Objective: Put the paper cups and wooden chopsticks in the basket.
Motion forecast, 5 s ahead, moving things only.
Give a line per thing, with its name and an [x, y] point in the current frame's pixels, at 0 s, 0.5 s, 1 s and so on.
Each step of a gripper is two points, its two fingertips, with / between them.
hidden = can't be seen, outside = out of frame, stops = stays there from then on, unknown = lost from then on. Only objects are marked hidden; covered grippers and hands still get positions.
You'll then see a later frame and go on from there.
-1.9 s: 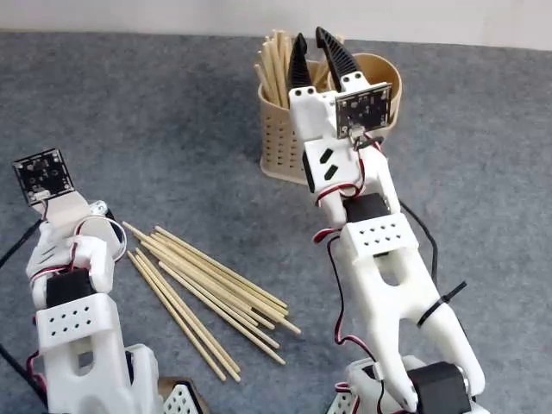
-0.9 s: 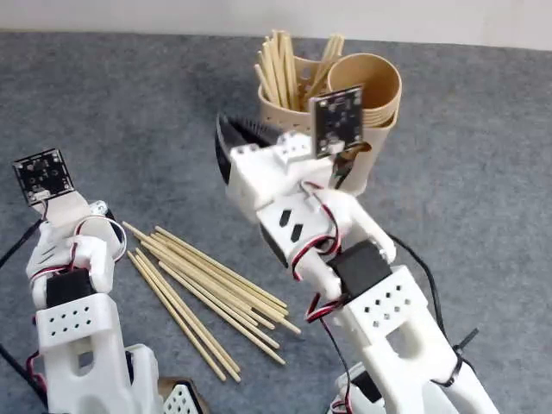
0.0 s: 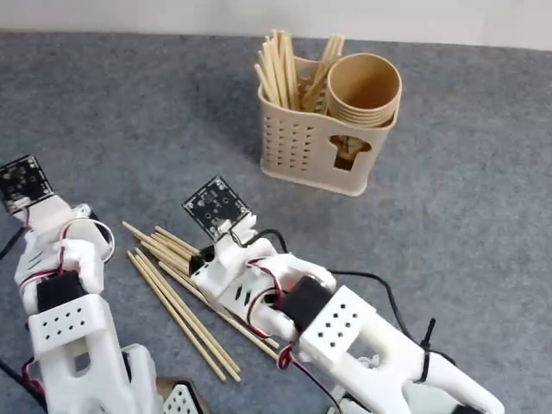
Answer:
wooden chopstick: [221, 267] [221, 267] [221, 267] [221, 264] [221, 261] [225, 257] [228, 238] [232, 219] [234, 201] [238, 186] [254, 178]
wooden chopstick: [235, 288] [235, 288] [235, 288] [236, 288] [238, 288] [241, 282] [245, 263] [249, 245] [253, 229] [257, 220] [268, 216]
right gripper: [193, 261]/[207, 252] [204, 276]/[219, 261] [208, 275]/[223, 260] [212, 272]/[224, 260] [217, 268]/[226, 259] [222, 261]/[228, 256] [230, 249]/[237, 244] [238, 238]/[245, 233] [241, 226]/[251, 220] [243, 214]/[255, 208] [255, 205]/[268, 201]

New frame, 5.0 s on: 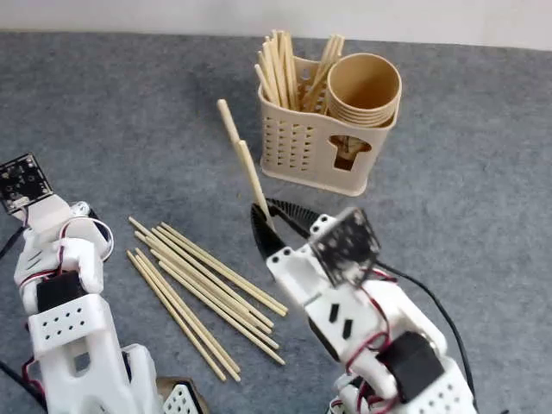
wooden chopstick: [254, 178] [282, 145] [322, 53] [293, 39] [290, 29] [306, 14] [318, 10] [319, 12] [307, 39] [291, 72] [276, 105]
wooden chopstick: [268, 216] [278, 179] [314, 83] [294, 69] [292, 57] [303, 37] [313, 33] [315, 34] [307, 49] [297, 67] [287, 85]
right gripper: [255, 205]/[268, 201] [270, 161]/[289, 160] [308, 59]/[327, 62] [285, 47]/[299, 46] [282, 34]/[296, 34] [299, 9]/[312, 10] [312, 4]/[325, 6] [313, 6]/[326, 7] [290, 26]/[303, 27] [263, 51]/[274, 50] [235, 76]/[246, 74]

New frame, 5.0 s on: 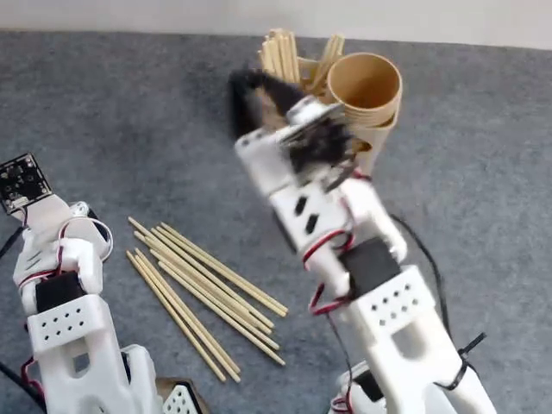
wooden chopstick: [224, 267] [224, 267] [224, 267] [224, 267] [224, 268] [229, 265] [242, 258] [250, 240] [252, 225] [253, 195] [257, 126]
wooden chopstick: [221, 271] [221, 271] [221, 271] [221, 271] [220, 271] [226, 269] [240, 261] [248, 243] [250, 228] [251, 197] [254, 129]
right gripper: [235, 76]/[246, 74] [227, 142]/[239, 136] [218, 208]/[232, 197] [210, 274]/[225, 259] [212, 273]/[226, 259] [219, 268]/[230, 256] [231, 256]/[238, 248] [241, 241]/[248, 234] [248, 231]/[256, 224] [247, 200]/[260, 194] [248, 129]/[263, 129]

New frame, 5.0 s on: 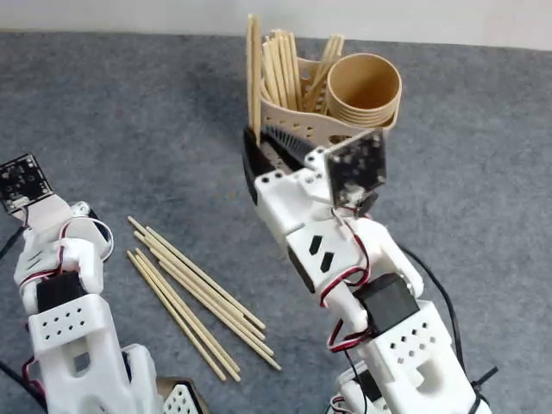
wooden chopstick: [257, 126] [272, 52] [295, 48] [319, 45] [312, 60] [306, 74] [300, 86] stops
wooden chopstick: [254, 129] [269, 53] [293, 50] [317, 47] [307, 62] [298, 77] [291, 89] stops
wooden chopstick: [205, 278] [205, 278] [205, 278] [205, 278] [205, 278] [205, 278] [205, 278] [205, 278] [205, 278] [208, 265] [211, 248]
wooden chopstick: [205, 287] [205, 287] [205, 287] [205, 287] [205, 287] [205, 287] [205, 287] [205, 287] [205, 287] [209, 273] [215, 255]
right gripper: [248, 129]/[263, 129] [260, 48]/[277, 53] [285, 41]/[304, 42] [310, 34]/[330, 31] [281, 88]/[302, 84] [252, 143]/[274, 138] [227, 209]/[248, 200] [217, 279]/[235, 264] [212, 292]/[227, 277] [216, 280]/[229, 268] [223, 267]/[233, 257]

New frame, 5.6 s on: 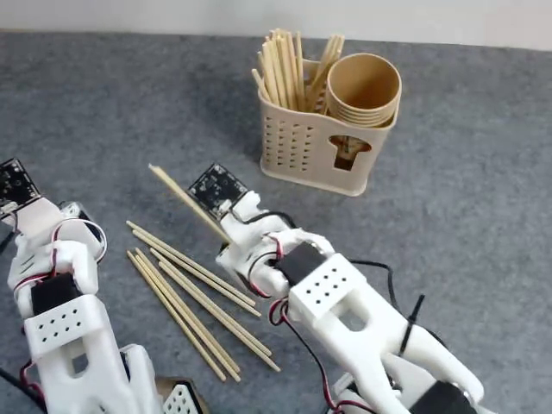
wooden chopstick: [216, 229] [232, 184] [241, 161] [259, 129] [287, 82] [311, 34] [308, 27] [303, 54] [304, 88] stops
wooden chopstick: [221, 233] [236, 190] [244, 166] [261, 134] [287, 87] [310, 40] [308, 36] [299, 72] [297, 88] stops
left gripper: [64, 253]/[74, 248] [64, 253]/[74, 248] [64, 253]/[74, 248] [65, 252]/[75, 247] [67, 252]/[78, 246] [69, 251]/[79, 246] [69, 251]/[79, 246] [69, 251]/[79, 246] [69, 251]/[79, 246] [67, 244]/[78, 239] [75, 235]/[89, 232]
right gripper: [230, 250]/[238, 243] [240, 209]/[251, 204] [242, 183]/[255, 180] [255, 146]/[269, 144] [279, 93]/[294, 94] [301, 39]/[317, 41] [301, 23]/[317, 23] [300, 36]/[323, 31] [309, 59]/[338, 53] [303, 133]/[329, 126] [302, 180]/[326, 173]

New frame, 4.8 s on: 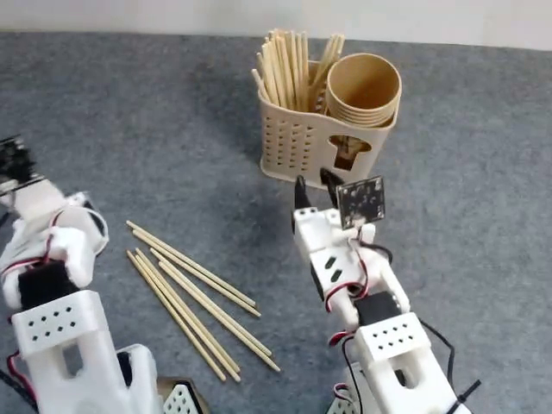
wooden chopstick: [191, 263] [191, 263] [191, 263] [192, 258] [179, 257] [178, 230] [176, 170] [191, 92] [239, 48] [266, 56] [274, 79]
wooden chopstick: [197, 273] [197, 273] [197, 273] [197, 275] [194, 303] [208, 314] [218, 309] stops
wooden chopstick: [211, 302] [211, 302] [211, 302] [211, 302] [180, 299] [171, 294] [179, 292] stops
wooden chopstick: [220, 317] [220, 317] [220, 317] [220, 317] [192, 317] [174, 318] stops
wooden chopstick: [188, 310] [188, 310] [188, 310] [188, 310] [178, 334] [177, 343] [181, 338] stops
wooden chopstick: [187, 318] [187, 318] [187, 318] [187, 318] [177, 326] [170, 331] stops
wooden chopstick: [176, 316] [176, 316] [176, 316] [176, 316] [164, 324] [156, 329] stops
left gripper: [66, 240]/[78, 235] [97, 239]/[119, 235] [122, 250]/[151, 245] [131, 246]/[160, 237] [146, 233]/[163, 227] [163, 200]/[173, 197] [161, 134]/[171, 131] [176, 59]/[185, 55] [221, 18]/[230, 15] [241, 15]/[254, 10] [241, 22]/[259, 15]
right gripper: [300, 177]/[323, 170] [315, 178]/[338, 174] [324, 176]/[348, 172] stops

